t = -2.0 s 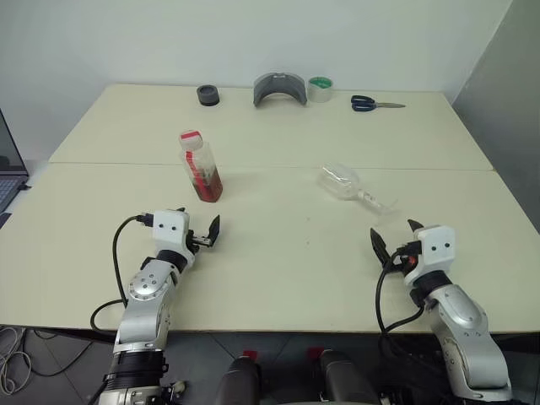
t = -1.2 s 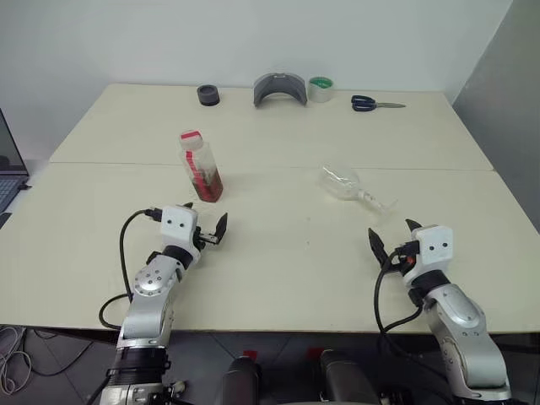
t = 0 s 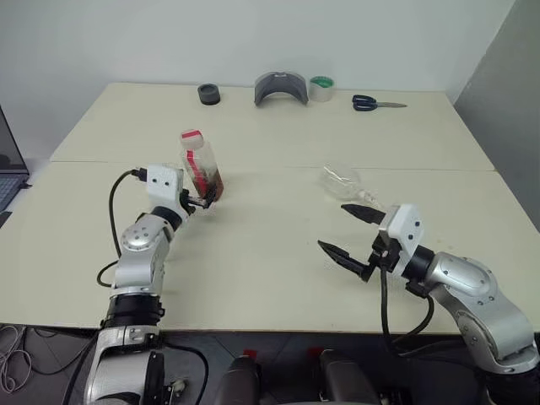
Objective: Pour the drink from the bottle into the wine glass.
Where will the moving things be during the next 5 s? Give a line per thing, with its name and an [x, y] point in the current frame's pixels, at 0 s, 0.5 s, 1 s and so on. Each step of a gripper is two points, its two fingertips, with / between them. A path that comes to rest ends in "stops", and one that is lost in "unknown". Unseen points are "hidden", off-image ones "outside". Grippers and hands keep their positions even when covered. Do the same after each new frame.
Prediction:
clear plastic bottle with red-brown drink: [202, 169] [202, 169] [202, 169] [204, 168] [256, 186] [300, 212] [307, 219] [307, 221] [305, 224] [305, 215] [305, 213]
bottle cap with red stripe: [191, 139] [191, 139] [192, 139] [196, 138] [250, 158] [300, 183] [309, 192] [309, 196] [309, 200] [308, 191] [309, 188]
left gripper: [179, 173]/[216, 182] [183, 149]/[222, 156] [185, 146]/[224, 154] [190, 149]/[218, 154] [247, 165]/[273, 176] [308, 196]/[317, 213] [320, 203]/[327, 222] [321, 207]/[327, 225] [321, 211]/[326, 230] [317, 203]/[323, 221] [318, 201]/[324, 219]
right gripper: [317, 240]/[340, 206] [309, 232]/[330, 194] [297, 218]/[318, 181] [299, 216]/[320, 179] [316, 219]/[341, 184] [300, 196]/[330, 167] [295, 194]/[313, 176] [297, 200]/[311, 179] [304, 210]/[316, 175] [296, 201]/[323, 171] [287, 186]/[316, 166]

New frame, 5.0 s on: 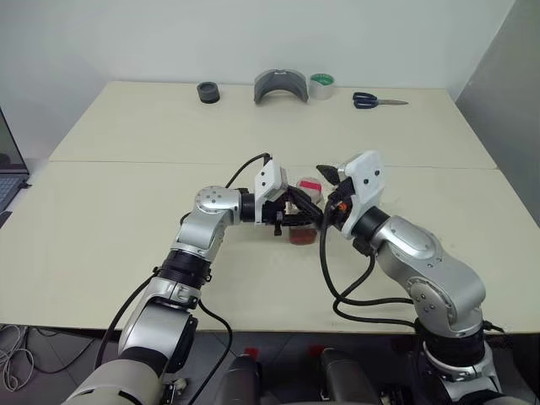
right gripper: [287, 186]/[316, 166] [294, 197]/[302, 176] [301, 199]/[326, 165] [290, 180]/[324, 162] [292, 176]/[313, 163] [289, 190]/[299, 170] [293, 195]/[310, 160] [291, 196]/[312, 160] [292, 199]/[314, 164] [287, 195]/[310, 159] [290, 186]/[318, 155]

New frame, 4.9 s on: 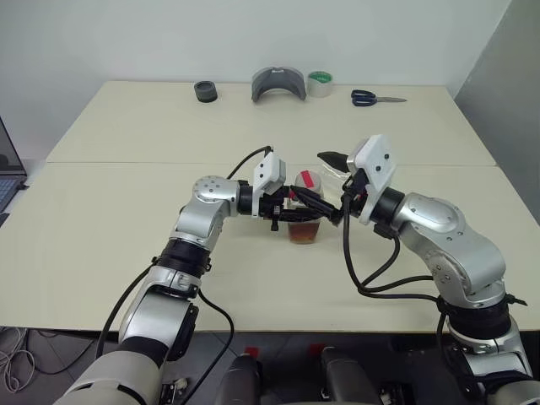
right gripper: [289, 186]/[317, 154] [294, 188]/[321, 157] [297, 192]/[324, 161] [299, 193]/[325, 163] [303, 194]/[329, 163] [307, 195]/[332, 164] [307, 198]/[333, 168] [306, 207]/[329, 174] [306, 214]/[328, 178] [296, 201]/[317, 167] [293, 197]/[312, 168]

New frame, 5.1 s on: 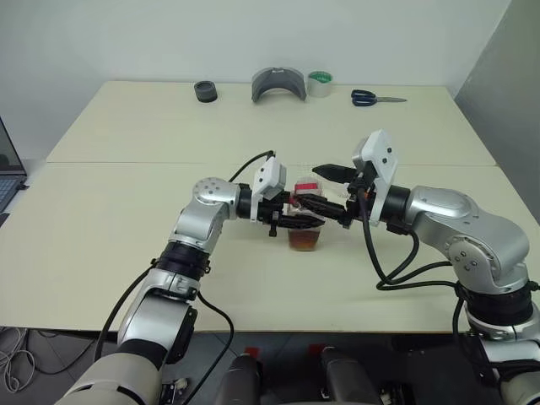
clear plastic bottle with red-brown drink: [305, 216] [305, 220] [300, 219] [287, 207] [249, 182] [189, 170] [174, 168] stops
bottle cap with red stripe: [308, 187] [316, 179] [427, 186] [433, 184] [417, 172] [410, 167] [407, 166] [405, 166] [408, 166] hidden hidden
left gripper: [321, 205]/[326, 223] [319, 208]/[324, 226] [313, 207]/[319, 225] [298, 194]/[306, 209] [249, 165]/[267, 176] [179, 151]/[203, 157] [161, 160]/[197, 166] [161, 183]/[198, 190] [167, 204]/[203, 209] [254, 202]/[278, 226] [283, 200]/[300, 233]
right gripper: [293, 197]/[311, 170] [299, 183]/[311, 165] [415, 182]/[435, 178] [415, 176]/[445, 173] [356, 174]/[392, 160] [273, 205]/[297, 174] [250, 212]/[270, 177] [256, 213]/[278, 178] [287, 213]/[311, 185] [343, 197]/[364, 177] [354, 192]/[374, 174]

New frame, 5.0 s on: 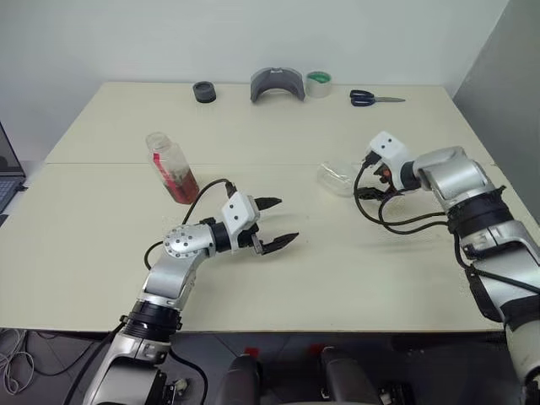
clear plastic bottle with red-brown drink: [173, 168] [172, 168] [168, 169] [168, 169] [170, 171] [166, 175] stops
clear wine glass: [350, 186] [353, 176] [343, 149] [336, 148] [351, 167] [335, 177] [294, 169] [292, 170] [297, 170] stops
left gripper: [283, 200]/[300, 233] [282, 201]/[299, 232] [278, 199]/[295, 228] [262, 185]/[283, 209] [265, 190]/[284, 217] [256, 193]/[277, 219] [229, 193]/[255, 217] [229, 186]/[256, 210] [229, 175]/[257, 199] stops
right gripper: [354, 192]/[374, 174] [358, 187]/[368, 178] [344, 167]/[350, 162] [331, 169]/[338, 166] [338, 186]/[346, 184] [321, 194]/[329, 192] [284, 186]/[294, 184] [273, 192]/[296, 186] [274, 205]/[299, 189] [281, 208]/[306, 193] [290, 210]/[315, 196]

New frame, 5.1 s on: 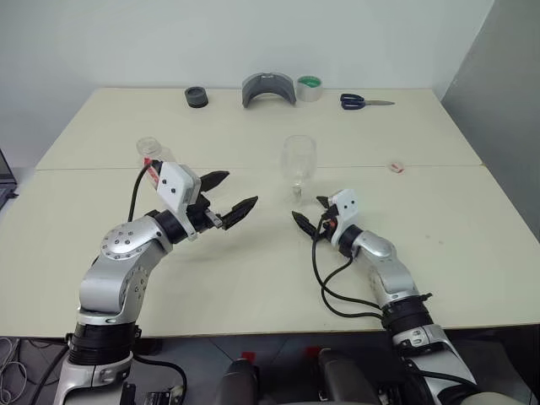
clear plastic bottle with red-brown drink: [164, 173] [164, 173] [166, 172] [167, 171] [168, 170] [168, 170] [177, 168] [217, 148] [253, 128] [268, 120] [275, 112]
bottle cap with red stripe: [396, 167] [396, 167] [398, 167] [400, 167] [401, 168] [401, 168] [403, 168] [407, 168] [405, 167] hidden [408, 166]
clear wine glass: [299, 170] [299, 170] [300, 170] [302, 170] [303, 170] [303, 170] [305, 170] [308, 169] stops
left gripper: [229, 172]/[258, 197] [206, 207]/[237, 222] [162, 213]/[199, 219] [154, 202]/[190, 208] [150, 186]/[185, 194] [153, 171]/[189, 176] [161, 163]/[190, 166] [203, 143]/[230, 150] [246, 117]/[265, 134] [269, 104]/[277, 129] [280, 98]/[281, 123]
right gripper: [292, 211]/[316, 197] [304, 241]/[325, 219] [287, 256]/[304, 222] [282, 254]/[298, 219] [278, 254]/[293, 217] [276, 251]/[292, 214] [276, 246]/[293, 209] [291, 221]/[314, 191] [310, 196]/[339, 171] [312, 188]/[343, 163] [308, 188]/[339, 165]

